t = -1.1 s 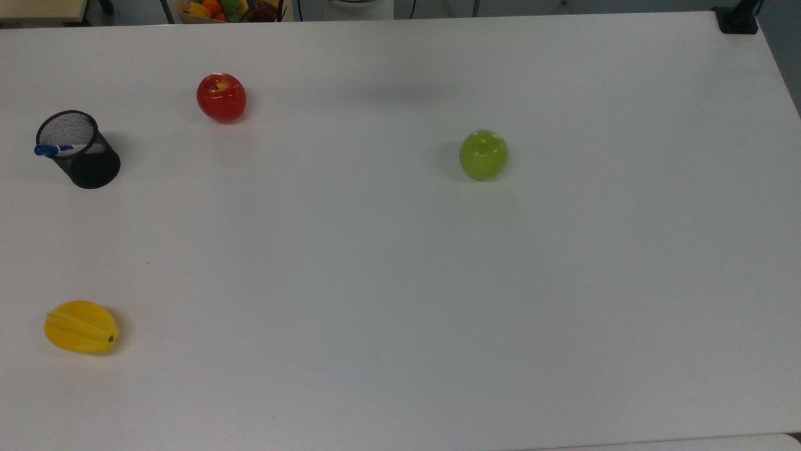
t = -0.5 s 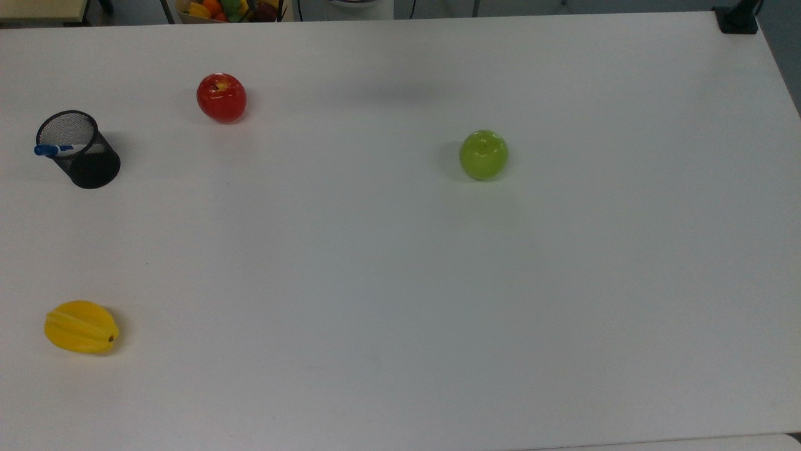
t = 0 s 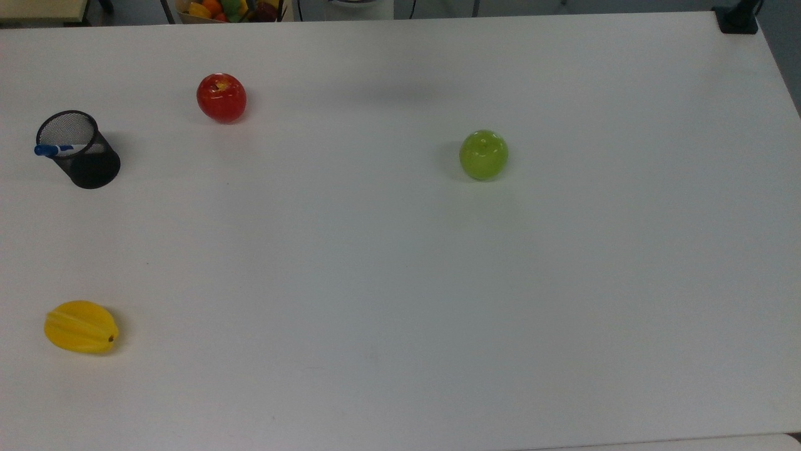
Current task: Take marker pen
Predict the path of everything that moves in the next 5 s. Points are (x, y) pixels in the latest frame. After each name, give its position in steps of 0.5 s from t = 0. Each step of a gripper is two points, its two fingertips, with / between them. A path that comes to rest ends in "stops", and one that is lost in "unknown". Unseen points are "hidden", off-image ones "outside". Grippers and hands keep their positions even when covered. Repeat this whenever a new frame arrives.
blue and white marker pen: (69, 150) (69, 150) (69, 150) (69, 150) (69, 150) (69, 150) (69, 150) (65, 149) (56, 146) (47, 137) (50, 113)
black mesh pen holder: (78, 149) (78, 149) (78, 149) (78, 149) (78, 149) (78, 149) (78, 149) (70, 147) (59, 144) (68, 144) (68, 144)
gripper: (257, 9)/(327, 0) (236, 22)/(308, 15) (142, 37)/(216, 42) (48, 64)/(118, 81) (9, 97)/(70, 119) (7, 121)/(51, 140) (11, 126)/(49, 143) (20, 146)/(53, 161) (35, 157)/(45, 162) (24, 151)/(34, 156) outside/(0, 115)

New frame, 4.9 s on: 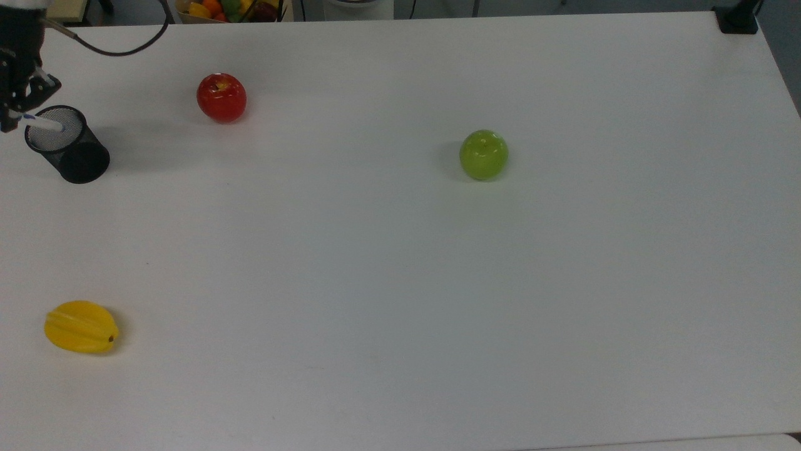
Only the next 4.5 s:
blue and white marker pen: (30, 120) (107, 93) (218, 83) (335, 101) (390, 129) (395, 151) (393, 156) (393, 159) (396, 159) (399, 159)
gripper: outside/(9, 132) (60, 91)/(73, 96) (229, 110)/(241, 111) (344, 131)/(356, 131) (393, 156)/(403, 155) (397, 184)/(407, 183) (380, 186)/(417, 182) (352, 149)/(411, 146) (298, 44)/(364, 46) (276, 9)/(344, 11)

